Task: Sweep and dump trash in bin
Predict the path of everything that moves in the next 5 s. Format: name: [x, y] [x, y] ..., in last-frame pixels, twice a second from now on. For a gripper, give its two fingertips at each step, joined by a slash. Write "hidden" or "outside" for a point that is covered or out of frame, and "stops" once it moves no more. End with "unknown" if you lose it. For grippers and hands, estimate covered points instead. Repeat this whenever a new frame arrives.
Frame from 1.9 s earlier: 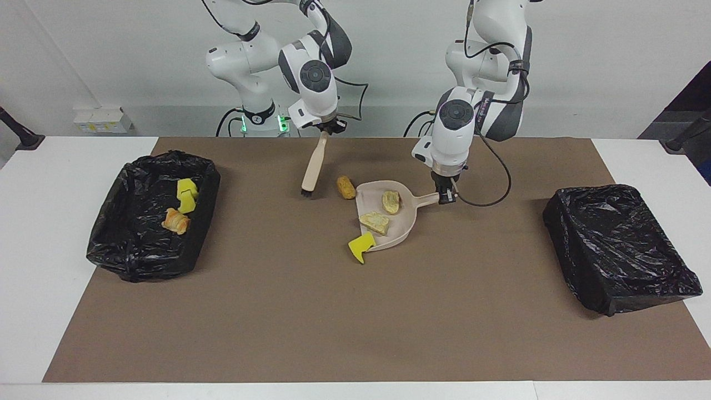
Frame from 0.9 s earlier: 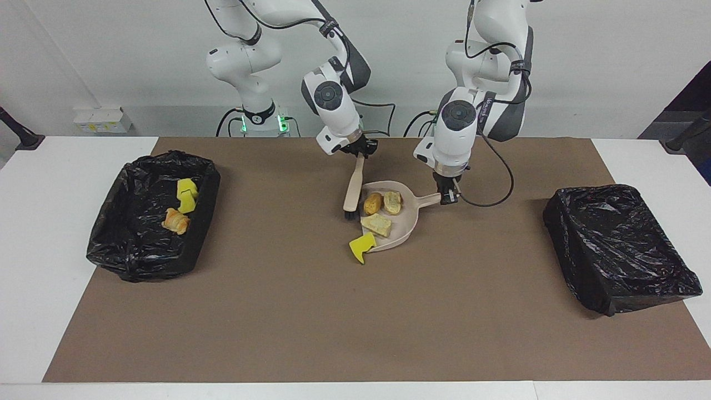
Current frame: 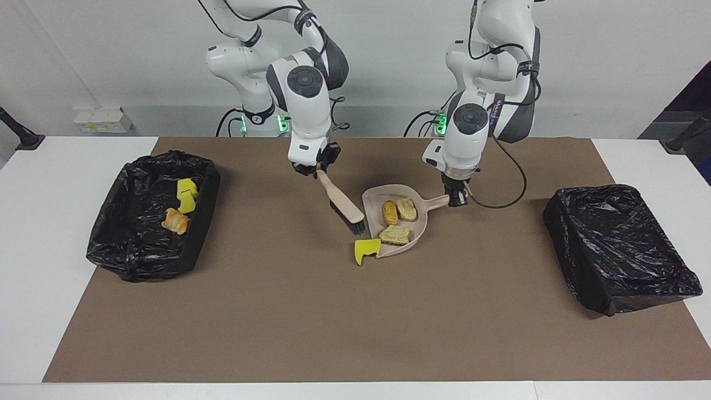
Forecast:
beige hand brush: [341, 200] [338, 241] [352, 225] [361, 209] [355, 207] [345, 208] [346, 211] [370, 198] [375, 193] [371, 186] [361, 182]
beige dustpan: [400, 219] [400, 219] [401, 218] [404, 218] [410, 217] [410, 214] [410, 213] [410, 214] [410, 214] [417, 218] [418, 219]
yellow sponge scrap: [367, 249] [368, 247] [376, 235] [381, 227] [379, 231] [376, 230] [374, 230] [390, 221] stops
orange-brown nugget: [390, 212] [390, 212] [393, 212] [398, 211] [403, 211] [404, 208] [404, 207] [405, 208] [405, 208] [410, 211] [412, 212]
small rounded bread piece: [407, 209] [407, 209] [408, 208] [413, 207] [418, 206] [419, 204] [419, 203] [419, 203] [419, 204] [425, 207] [425, 207]
wedge-shaped bread piece: [394, 234] [394, 234] [399, 233] [403, 232] [407, 233] [408, 230] [409, 229] [411, 229] [411, 230] [416, 233] [416, 234]
robot's left gripper: [448, 197]/[452, 205] [448, 196]/[451, 204] [448, 196]/[451, 204] [453, 197]/[456, 206] [461, 196]/[464, 205] [460, 195]/[463, 204] [459, 195]/[463, 203] [459, 196]/[462, 205] [462, 197]/[465, 206] stops
robot's right gripper: [311, 182]/[319, 178] [312, 214]/[319, 211] [343, 186]/[350, 183] [347, 179]/[355, 178] [336, 162]/[345, 161] [332, 172]/[340, 171] [352, 178]/[360, 176] [365, 165]/[372, 164] [362, 158]/[370, 157] [358, 155]/[366, 154] [344, 157]/[352, 156]

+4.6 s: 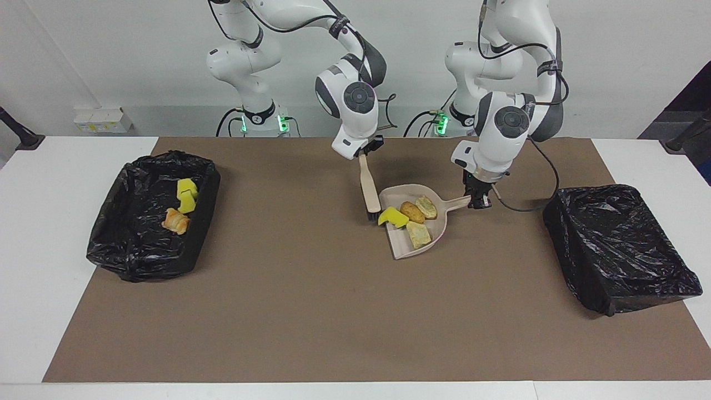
beige hand brush: [369, 184] [358, 181] [351, 175] [350, 172] [366, 167] stops
beige dustpan: [419, 219] [417, 219] [420, 217] [437, 209] [461, 194] [482, 180] [504, 177] [550, 181] [608, 190] [655, 203] [673, 216]
yellow sponge scrap: [392, 218] [390, 219] [391, 216] [402, 208] [427, 192] [450, 176] [476, 171] [520, 175] [570, 186] [593, 204] [597, 213]
orange-brown nugget: [412, 212] [411, 211] [413, 209] [429, 201] [455, 187] [476, 173] [497, 170] [541, 172] [597, 181] [640, 195] [636, 212]
small rounded bread piece: [427, 208] [425, 207] [427, 205] [443, 200] [467, 187] [486, 176] [507, 173] [553, 174] [613, 178] [663, 189] [662, 203]
wedge-shaped bread piece: [418, 234] [416, 234] [417, 232] [434, 223] [462, 210] [486, 196] [511, 193] [558, 198] [615, 207] [660, 223] [663, 239]
robot's left gripper: [467, 198]/[471, 207] [465, 198]/[469, 206] [477, 196]/[481, 205] [509, 190]/[513, 199] [520, 181]/[525, 190] [542, 170]/[548, 179] [580, 168]/[588, 178] [629, 169]/[637, 178] [684, 166]/[693, 175] outside outside
robot's right gripper: [355, 156]/[362, 155] [343, 155]/[350, 154] [340, 140]/[348, 139] [354, 143]/[362, 143] [366, 138]/[373, 137] [360, 143]/[367, 143] [356, 145]/[370, 145] [344, 166]/[371, 164] [297, 193]/[330, 193] [258, 163]/[296, 165] [179, 135]/[221, 141]

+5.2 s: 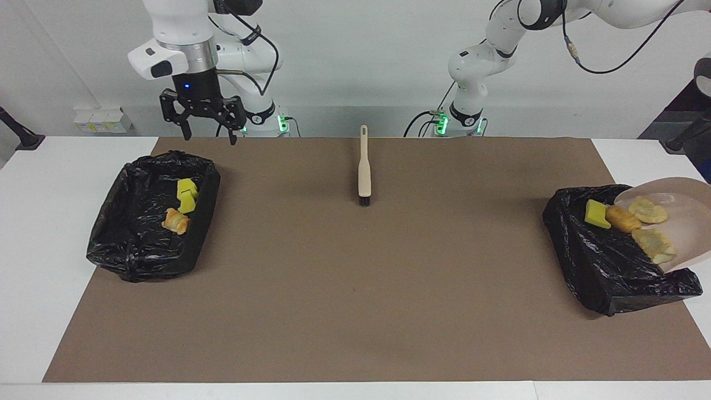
beige dustpan: [674, 220] [670, 207] [645, 201] [588, 214] [546, 236] [483, 260] [420, 278] [385, 282] [371, 280] stops
yellow sponge scrap: [598, 213] [593, 200] stops
orange-brown nugget: [622, 219] [587, 234] stops
small rounded bread piece: [648, 210] [622, 247] stops
wedge-shaped bread piece: [654, 244] [613, 268] stops
robot's left gripper: outside outside [698, 151]/[710, 159] [628, 165]/[639, 173] [551, 186]/[564, 191] [483, 202]/[495, 205] [411, 219]/[422, 221] [371, 226]/[382, 227] [385, 218]/[416, 219] [460, 219]/[494, 218] [527, 181]/[564, 185]
robot's right gripper: [170, 134]/[210, 138] [144, 135]/[184, 138] [144, 135]/[183, 138] [152, 135]/[191, 137] stops

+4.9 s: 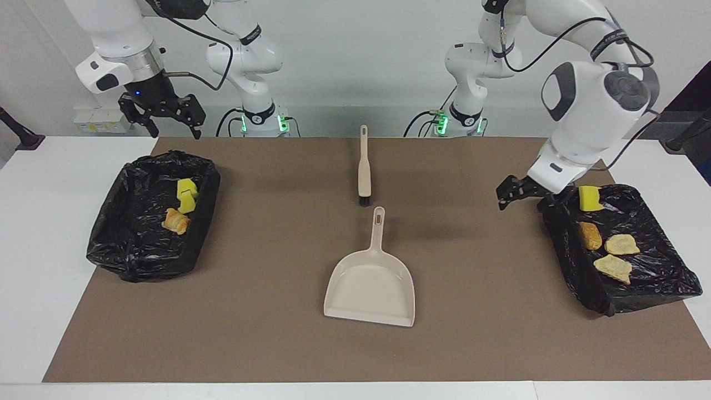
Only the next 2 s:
robot's left gripper: [517, 196]/[553, 199] [546, 150]/[584, 153] [550, 144]/[588, 146] [552, 138]/[590, 140] [552, 132]/[591, 135]

